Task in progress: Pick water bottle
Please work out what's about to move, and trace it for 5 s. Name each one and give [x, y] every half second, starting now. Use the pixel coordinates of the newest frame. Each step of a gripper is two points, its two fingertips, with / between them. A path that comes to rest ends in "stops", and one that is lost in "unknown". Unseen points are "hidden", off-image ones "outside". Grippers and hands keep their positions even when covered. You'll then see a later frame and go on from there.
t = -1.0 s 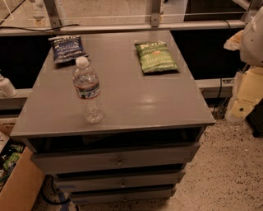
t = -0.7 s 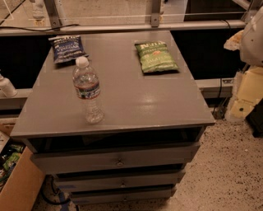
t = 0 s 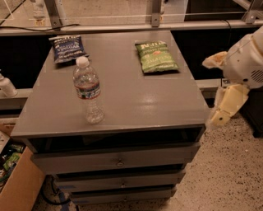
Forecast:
robot gripper: [204, 63]/[211, 126] [181, 74]/[187, 131] [156, 77]/[161, 131] [149, 78]/[154, 131] [143, 78]/[148, 131] [134, 74]/[138, 126] [118, 60]/[118, 114] [96, 55]/[89, 112] [91, 56]/[84, 113] [95, 58]/[92, 112] [100, 60]/[99, 111]

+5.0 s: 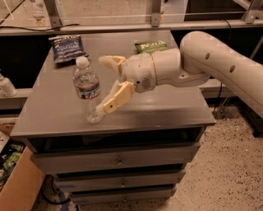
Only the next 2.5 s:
clear plastic water bottle: [88, 90] [88, 90] [87, 94] [85, 96] [82, 91] [80, 88]
robot gripper: [100, 60]/[99, 111] [96, 68]/[94, 120] [89, 80]/[85, 122] [82, 88]/[77, 118] [78, 85]/[74, 110] [76, 84]/[72, 105]

